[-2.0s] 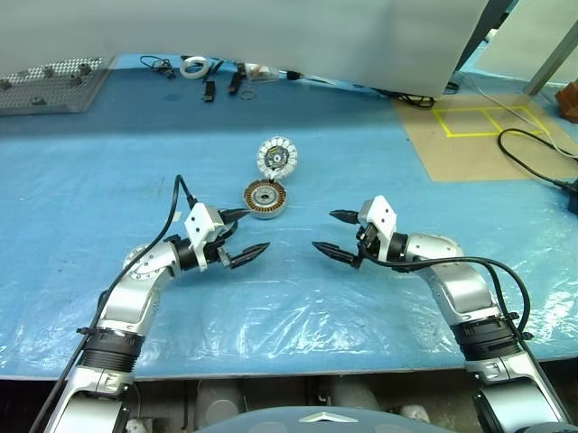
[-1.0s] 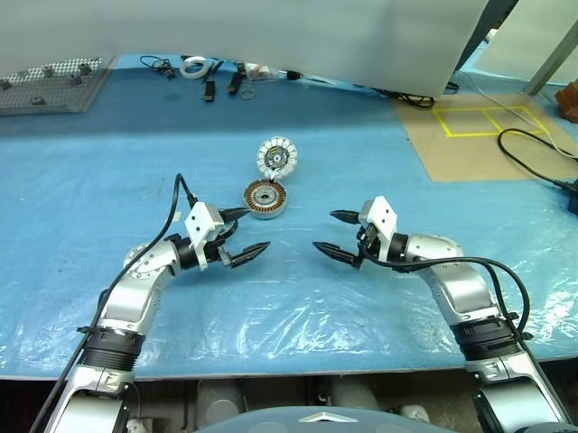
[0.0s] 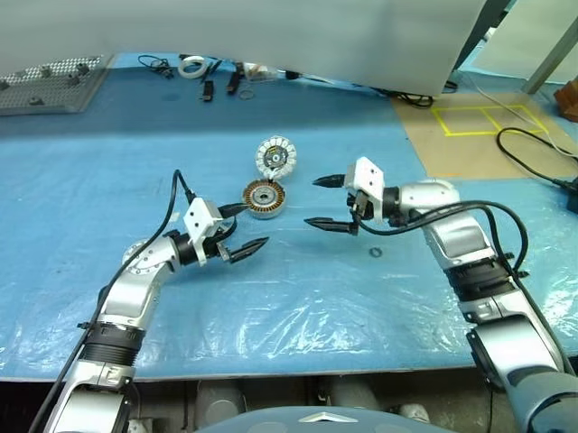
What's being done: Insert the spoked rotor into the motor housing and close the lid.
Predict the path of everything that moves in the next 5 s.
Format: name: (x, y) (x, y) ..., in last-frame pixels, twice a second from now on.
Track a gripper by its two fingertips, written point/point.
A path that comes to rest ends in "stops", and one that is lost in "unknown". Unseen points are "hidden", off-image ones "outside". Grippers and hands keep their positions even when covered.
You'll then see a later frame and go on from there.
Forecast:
motor housing with copper coils: (265, 198) (266, 198) (263, 198) (263, 198) (263, 198) (264, 198) (267, 200) (274, 205) (294, 239) (292, 258) (295, 258)
round lid with circuit board: (275, 157) (278, 156) (276, 156) (277, 154) (277, 154) (278, 154) (279, 156) (278, 160) (293, 189) (292, 205) (290, 205)
left gripper: (250, 205)/(269, 237) (231, 209)/(252, 240) (228, 215)/(251, 245) (223, 221)/(248, 250) (223, 222)/(248, 251) (225, 223)/(250, 252) (228, 224)/(253, 252) (231, 221)/(256, 250) (245, 217)/(266, 248) (247, 221)/(267, 253) (248, 224)/(267, 256)
right gripper: (312, 183)/(303, 220) (273, 183)/(277, 220) (270, 197)/(275, 230) (262, 189)/(263, 217) (260, 196)/(260, 223) (260, 200)/(259, 226) (266, 201)/(265, 224) (274, 204)/(275, 222) (291, 236)/(300, 257) (286, 268)/(294, 295) (302, 244)/(307, 269)

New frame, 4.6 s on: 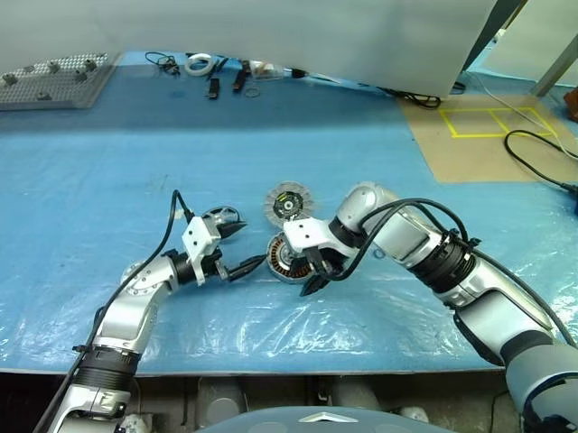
left gripper: (247, 224)/(267, 255) (248, 224)/(267, 256) (253, 223)/(270, 258) (271, 221)/(285, 260) (272, 223)/(286, 261) (270, 227)/(285, 265) (269, 228)/(284, 266) (269, 229)/(284, 267) (268, 241)/(282, 280) (261, 258)/(276, 299) (248, 264)/(265, 305)
right gripper: (291, 268)/(300, 296) (304, 238)/(308, 263) (327, 216)/(324, 237) (376, 229)/(362, 241) (393, 248)/(377, 258) (392, 250)/(375, 260) (388, 252)/(376, 259) (386, 253)/(377, 258) (385, 252)/(376, 258) (381, 250)/(372, 257) (375, 249)/(367, 256)

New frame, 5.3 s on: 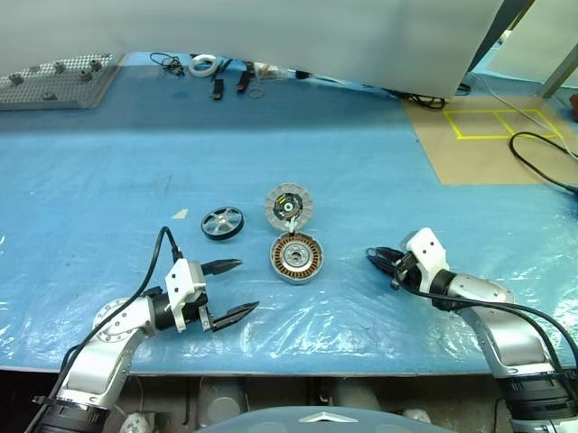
small metal washer: (371, 252) (346, 233) (320, 237) (303, 245) (292, 250) stops
left gripper: (243, 262)/(259, 302) (244, 259)/(260, 299) (242, 258)/(260, 299) (242, 259)/(261, 299) (243, 260)/(263, 299) (245, 260)/(265, 299) (246, 260)/(267, 298) (247, 259)/(267, 297) (248, 257)/(268, 295) (247, 252)/(268, 289) (243, 243)/(265, 279)
right gripper: (375, 249)/(367, 256) (349, 228)/(343, 238) (323, 232)/(318, 243) (306, 240)/(302, 251) (294, 245)/(291, 255) (294, 245)/(291, 256) (293, 245)/(291, 257) (297, 241)/(296, 257) (292, 240)/(292, 251) (287, 239)/(288, 243) (290, 228)/(291, 232)

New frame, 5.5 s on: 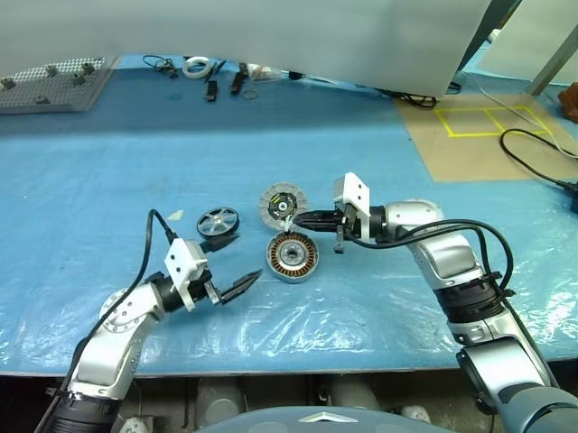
motor housing with copper coils: (293, 257) (293, 257) (293, 257) (293, 257) (298, 258) (302, 258) stops
round lid with circuit board: (284, 206) (284, 206) (284, 206) (286, 206) (291, 206) (295, 206) stops
small metal washer: (292, 253) (292, 253) (294, 253) (294, 254) (299, 254) (303, 254) stops
spoked rotor: (219, 224) (219, 224) (220, 223) (221, 223) (225, 222) (228, 222) stops
left gripper: (239, 235)/(263, 269) (211, 213)/(232, 248) (204, 187)/(218, 222) (210, 187)/(219, 223) (220, 194)/(224, 229) (228, 198)/(229, 234) (232, 200)/(232, 235) (235, 189)/(228, 224) (233, 191)/(219, 223) (231, 200)/(218, 224) (233, 207)/(221, 229)
right gripper: (293, 218)/(294, 222) (305, 226)/(305, 229) (312, 242)/(313, 246) (313, 249)/(313, 252) (322, 247)/(322, 250) (330, 244)/(330, 248) (326, 242)/(326, 245) (327, 245)/(327, 249) (326, 249)/(326, 253) (328, 254)/(328, 257) (329, 258)/(329, 261)

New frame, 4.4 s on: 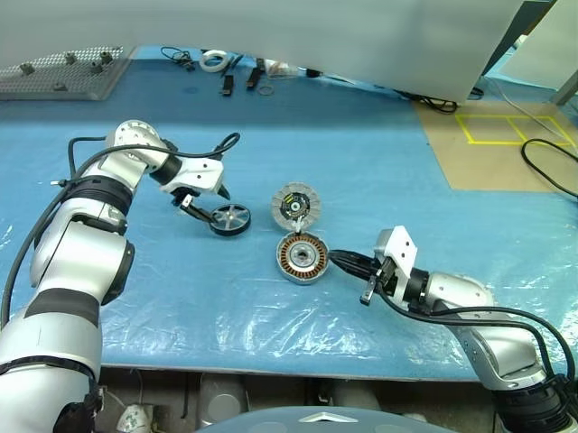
spoked rotor: (229, 220) (229, 220) (229, 220) (230, 222) (232, 224) (241, 222) (271, 234) (292, 243) (300, 247) stops
left gripper: (230, 198)/(218, 223) (234, 207)/(221, 228) (229, 211)/(220, 231) (231, 212)/(222, 231) (234, 214)/(225, 231) (243, 211)/(233, 228) (273, 221)/(261, 238) (294, 230)/(282, 247) (304, 235)/(292, 253) stops
right gripper: (328, 253)/(328, 256) (329, 258)/(329, 262) (329, 256)/(329, 260) (332, 258)/(332, 261) (336, 259)/(336, 263) (336, 260)/(336, 263) (346, 261)/(346, 264) (349, 259)/(348, 263) (340, 258)/(340, 262) (335, 263)/(334, 266) (335, 257)/(334, 261)

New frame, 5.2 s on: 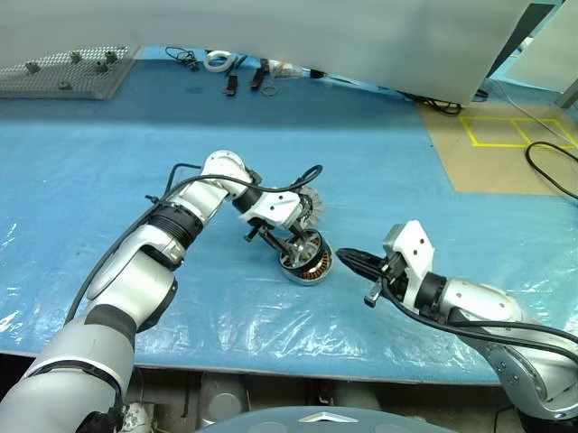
left gripper: (306, 239)/(294, 256) (306, 236)/(294, 253) (299, 232)/(289, 250) (284, 225)/(277, 247) (269, 217)/(265, 244) (263, 231)/(262, 257) (258, 236)/(260, 262) (254, 240)/(258, 265) (257, 235)/(261, 260) (260, 231)/(264, 255) (275, 246)/(275, 251)
right gripper: (336, 251)/(335, 254) (331, 257)/(331, 261) (335, 259)/(334, 262) (343, 258)/(343, 262) (351, 258)/(351, 262) (338, 260)/(338, 264) (316, 250)/(316, 254) (299, 243)/(299, 246) (312, 250)/(312, 253) (326, 257)/(326, 261) (334, 257)/(334, 261)

